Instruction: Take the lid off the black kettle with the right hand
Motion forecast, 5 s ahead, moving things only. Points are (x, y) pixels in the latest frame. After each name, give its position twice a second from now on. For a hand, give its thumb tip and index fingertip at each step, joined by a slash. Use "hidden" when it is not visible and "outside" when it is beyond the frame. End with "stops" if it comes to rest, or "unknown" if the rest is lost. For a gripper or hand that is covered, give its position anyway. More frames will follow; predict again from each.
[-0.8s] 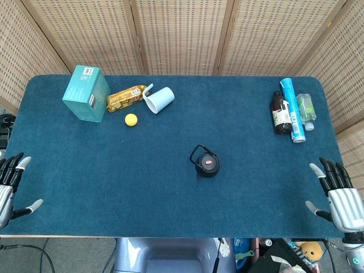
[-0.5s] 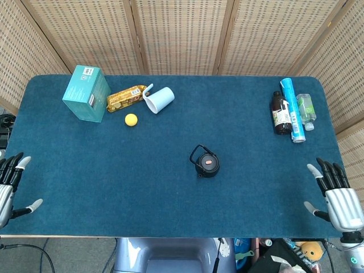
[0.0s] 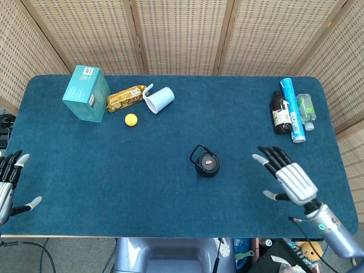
black kettle: (206, 163) (206, 163) (207, 163) (208, 163) (215, 158) (221, 155) stops
round black kettle lid with orange knob: (209, 163) (209, 163) (209, 162) (210, 162) hidden hidden hidden (223, 154) stops
right robot hand: (264, 192)/(253, 155) (215, 180)/(196, 165) (189, 177)/(176, 169) (192, 175)/(186, 169) (206, 162)/(201, 155) (212, 151)/(208, 143) (215, 149)/(209, 140) (219, 155)/(216, 138) (218, 156)/(219, 142) (220, 156)/(222, 144) (220, 158)/(221, 146)

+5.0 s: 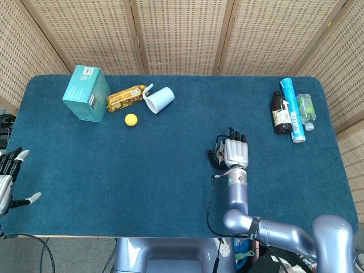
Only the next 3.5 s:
round black kettle lid with orange knob: (223, 154) (224, 153) (225, 153) (223, 153) (215, 161) (214, 190) (218, 197) (218, 197)
right robot hand: (220, 158)/(221, 146) (222, 157)/(223, 147) (224, 156)/(225, 149) (222, 155)/(223, 149) (215, 163)/(215, 157) (214, 192)/(208, 182) (231, 197)/(215, 168) (266, 187)/(254, 152)

